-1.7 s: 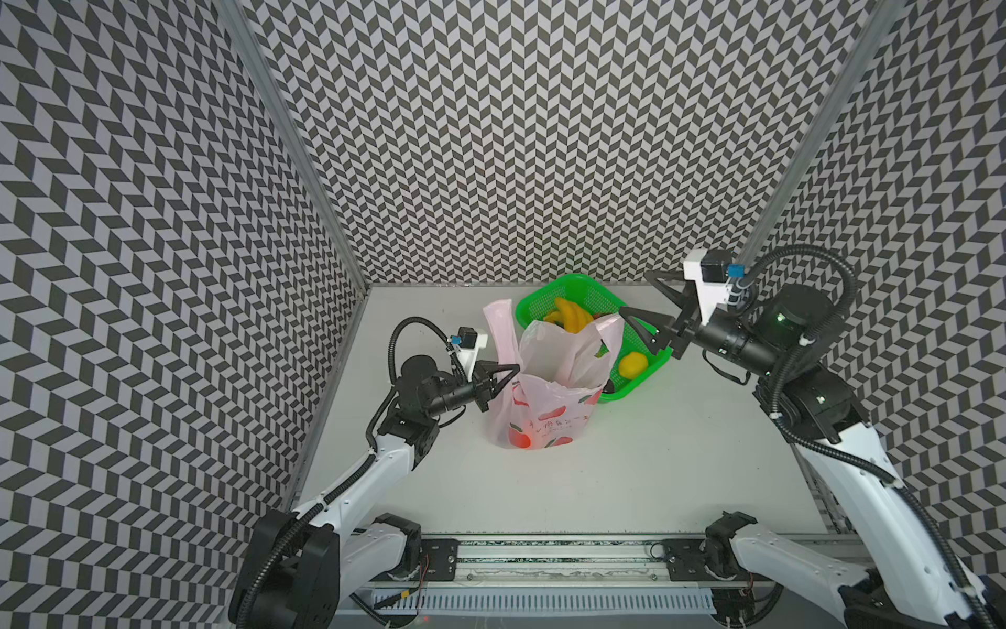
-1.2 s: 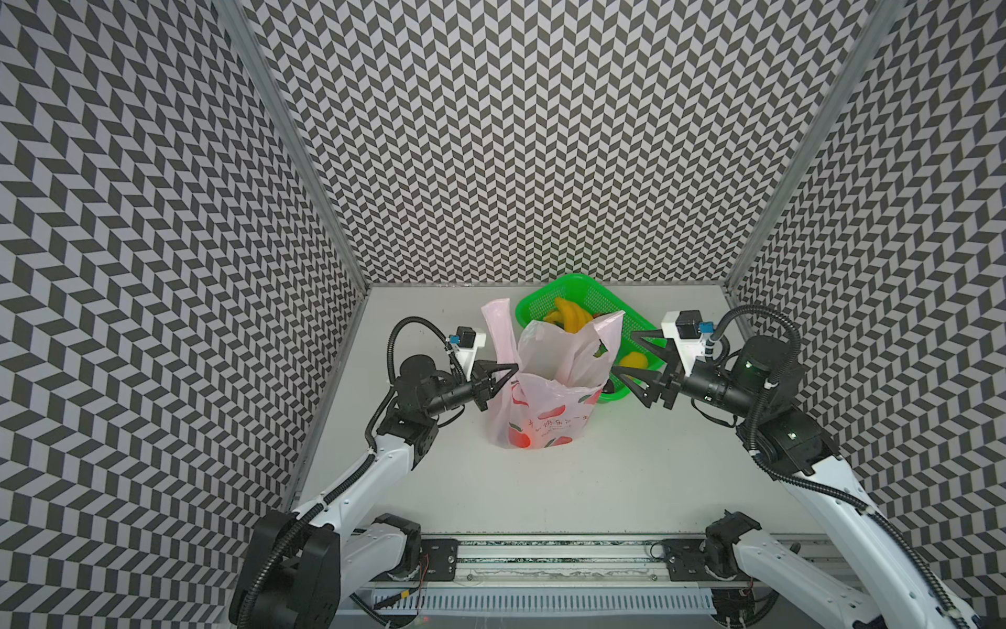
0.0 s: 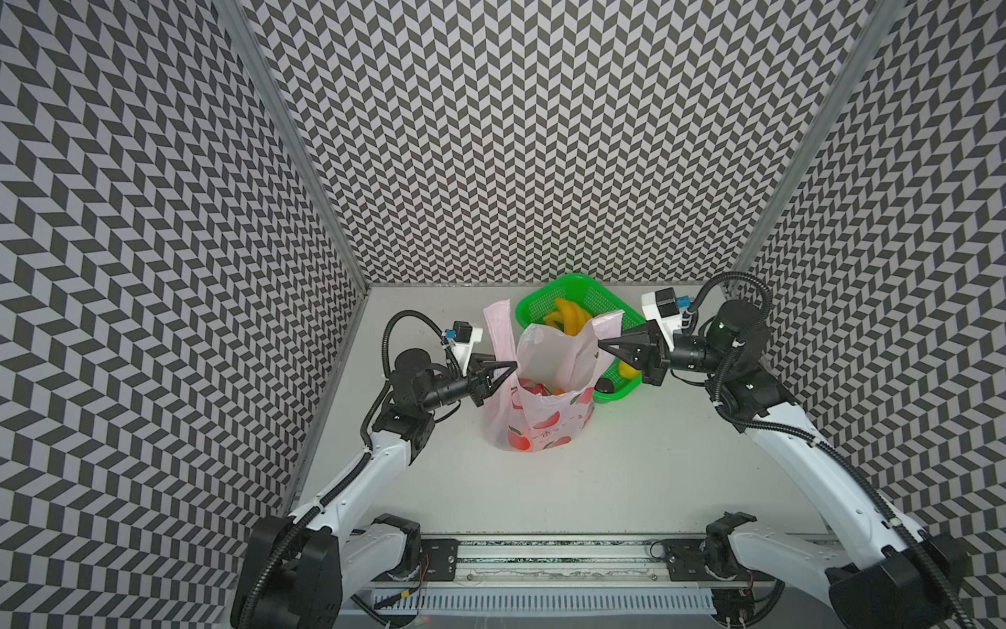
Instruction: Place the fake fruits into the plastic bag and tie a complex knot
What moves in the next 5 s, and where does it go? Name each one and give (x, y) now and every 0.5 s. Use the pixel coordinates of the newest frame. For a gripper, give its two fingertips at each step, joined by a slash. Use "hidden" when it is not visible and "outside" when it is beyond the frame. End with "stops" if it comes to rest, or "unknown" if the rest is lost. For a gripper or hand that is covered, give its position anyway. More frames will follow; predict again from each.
robot's left gripper: (512, 359)/(516, 364) (480, 331)/(494, 346) (557, 318)/(570, 352) (594, 304)/(613, 335) (602, 322)/(603, 323) (591, 323)/(591, 324) (588, 325)/(589, 327) (582, 320)/(582, 322) (517, 289)/(532, 314) (465, 359)/(493, 390) (481, 375)/(507, 407)
robot's right gripper: (598, 343)/(598, 342) (594, 344)/(594, 343) (592, 346)/(592, 345) (591, 347)/(591, 346) (591, 353)/(592, 340) (599, 366)/(600, 322) (573, 353)/(571, 340) (562, 377)/(561, 376) (563, 367)/(563, 366) stops

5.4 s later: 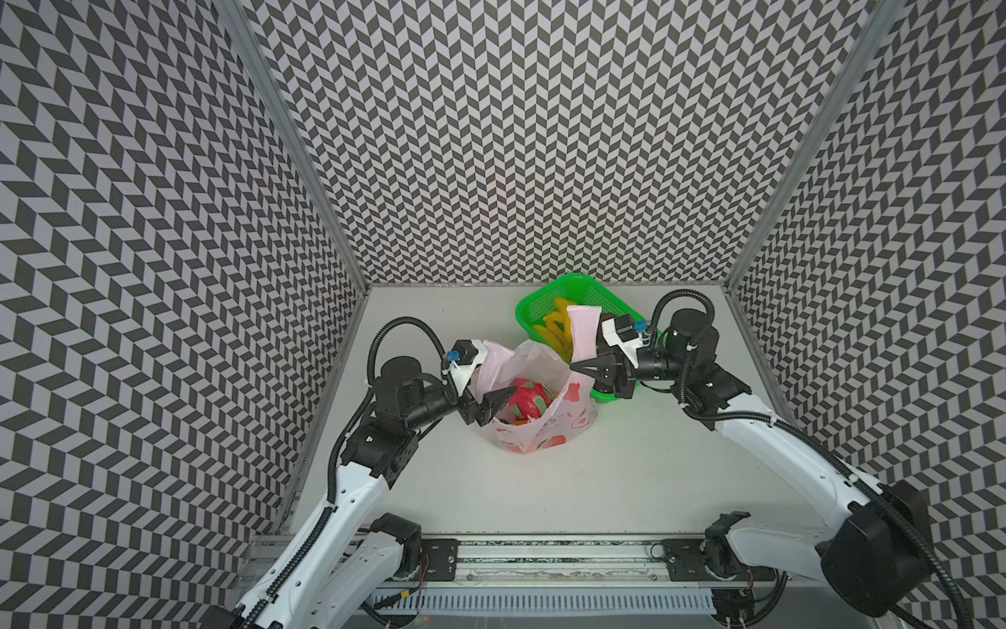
robot's left gripper: (492, 356)/(516, 387) (508, 361)/(514, 372) (505, 362)/(506, 363) (529, 369)/(530, 370) (539, 369)/(540, 370) (536, 365)/(537, 366) (537, 365)/(538, 366) (540, 361)/(541, 363) stops
robot's right gripper: (570, 365)/(570, 364) (575, 364)/(575, 363) (581, 359)/(581, 358) (568, 360)/(568, 359) (557, 379)/(558, 367) (558, 391)/(558, 367) (557, 386)/(557, 362) (577, 380)/(578, 352) (574, 366)/(574, 363) (570, 373)/(570, 363) (568, 379)/(567, 359)

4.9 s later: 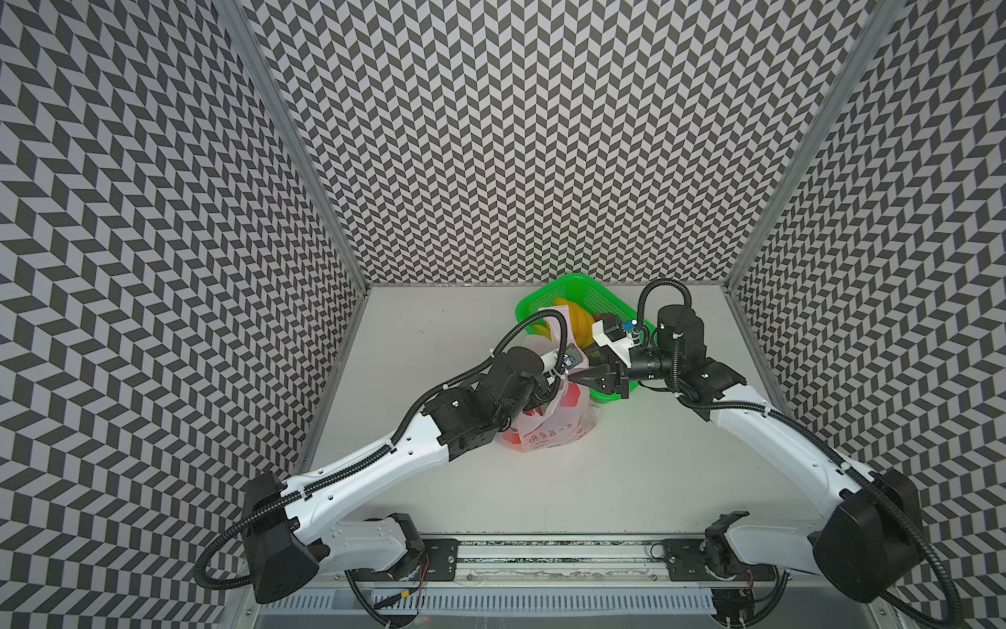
robot's left gripper: (542, 357)/(543, 358) (543, 357)/(543, 359) (541, 352)/(546, 361) (498, 318)/(515, 334) (506, 304)/(523, 326) (535, 300)/(545, 318) (559, 309)/(563, 337) (568, 320)/(573, 353) (560, 331)/(570, 364) (550, 335)/(564, 369) (541, 318)/(554, 349)

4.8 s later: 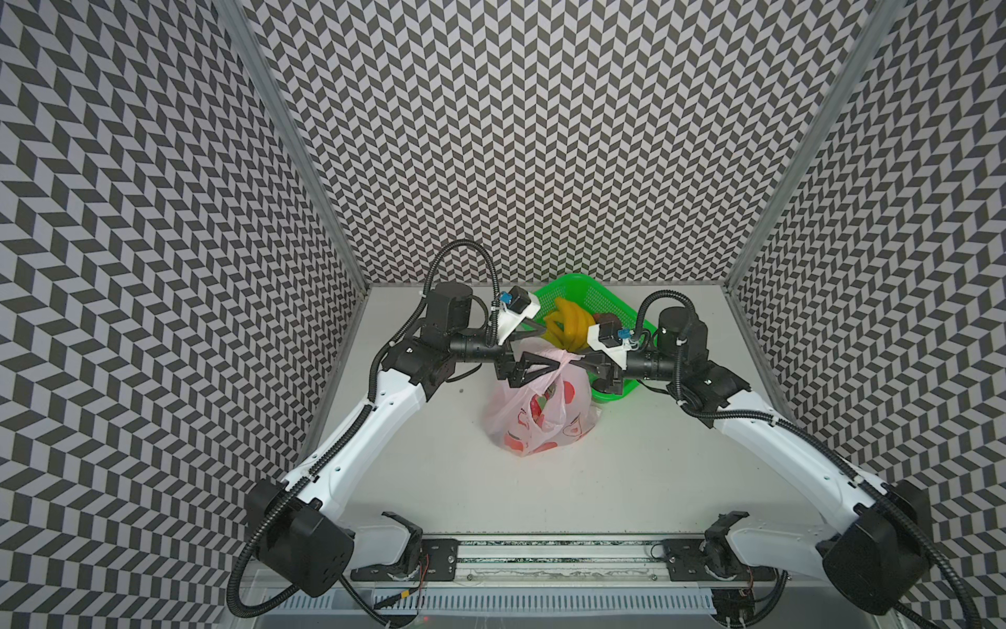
robot's left gripper: (546, 331)/(559, 365) (532, 305)/(547, 330) (544, 325)/(555, 355) (549, 334)/(561, 364) (548, 351)/(559, 378) (549, 364)/(554, 375) (546, 368)/(547, 369) (541, 363)/(541, 365) (540, 361)/(541, 362) (539, 360)/(539, 361) (530, 349)/(537, 365)
robot's right gripper: (565, 359)/(565, 358) (562, 362)/(562, 361) (562, 363)/(562, 362) (561, 363)/(561, 362) (561, 362)/(561, 361) (564, 355)/(564, 354) (566, 364)/(569, 355) (581, 371)/(590, 335) (552, 376)/(559, 344) (542, 365)/(545, 353) (543, 360)/(543, 360)

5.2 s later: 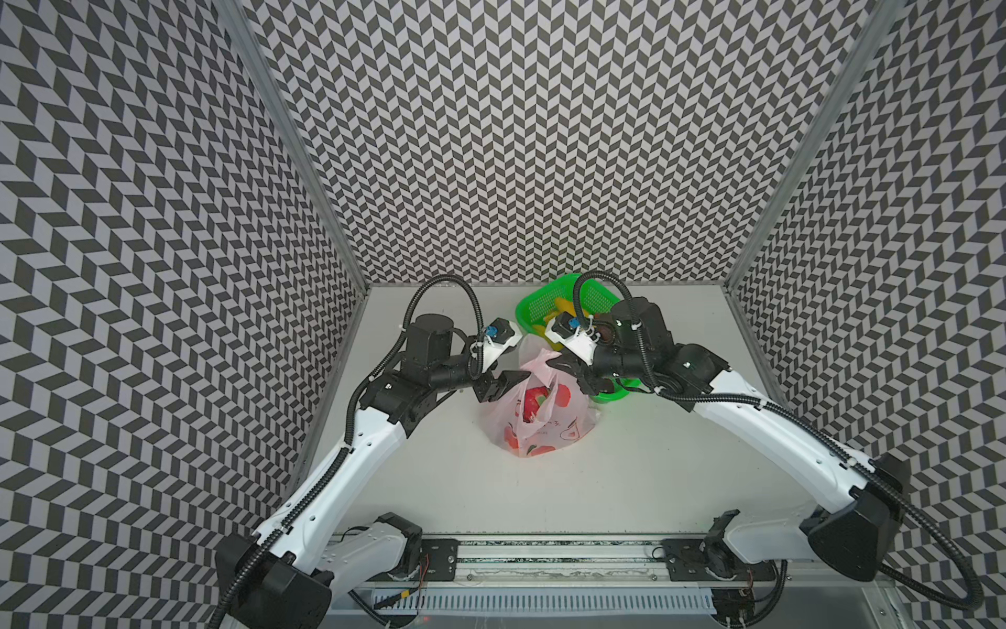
robot's left gripper: (517, 349)/(531, 374) (504, 344)/(522, 370) (501, 344)/(518, 365) (508, 371)/(520, 388) (525, 382)/(535, 400) (531, 378)/(540, 396) (531, 378)/(541, 398) (513, 373)/(529, 398) (489, 358)/(505, 379) (494, 351)/(502, 360) (507, 359)/(515, 370)
robot's right gripper: (547, 363)/(547, 362) (549, 362)/(549, 361) (546, 360)/(547, 359) (535, 355)/(535, 354) (528, 352)/(529, 351) (531, 349)/(532, 349) (530, 351)/(531, 351) (525, 360)/(526, 359) stops

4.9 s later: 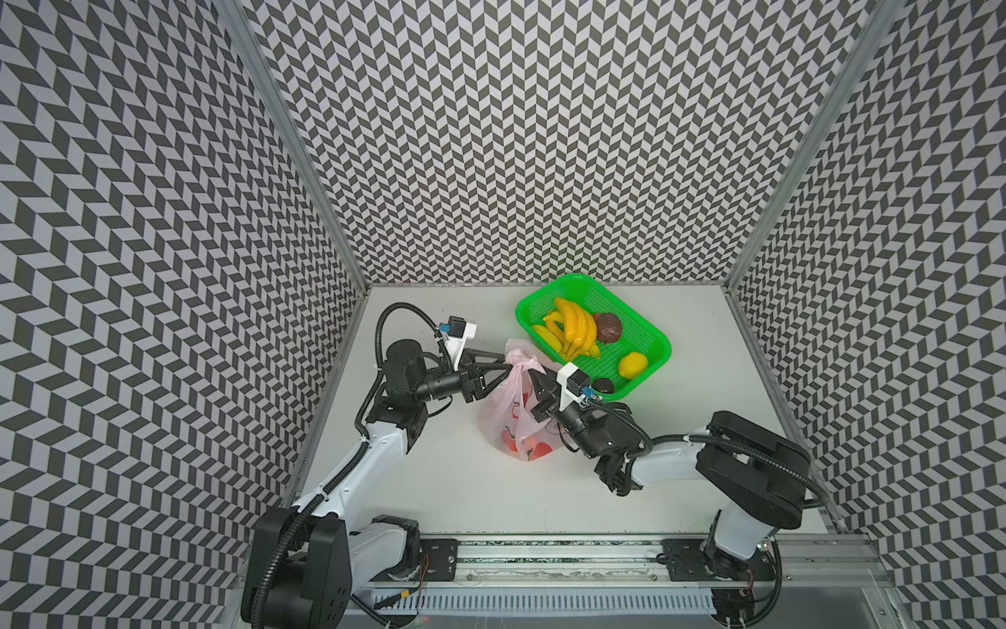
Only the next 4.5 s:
robot's left gripper: (505, 358)/(513, 368) (514, 360)/(521, 372) (518, 365)/(519, 366) (521, 368)/(521, 368) (526, 371)/(526, 372) stops
robot's right gripper: (526, 362)/(527, 361) (525, 363)/(526, 362) (525, 363)/(525, 362) (526, 368)/(539, 357) (555, 378)/(582, 348) (570, 427)/(581, 407) (565, 414)/(573, 401) (559, 406)/(567, 394) (561, 399)/(569, 388) (558, 392)/(566, 382)

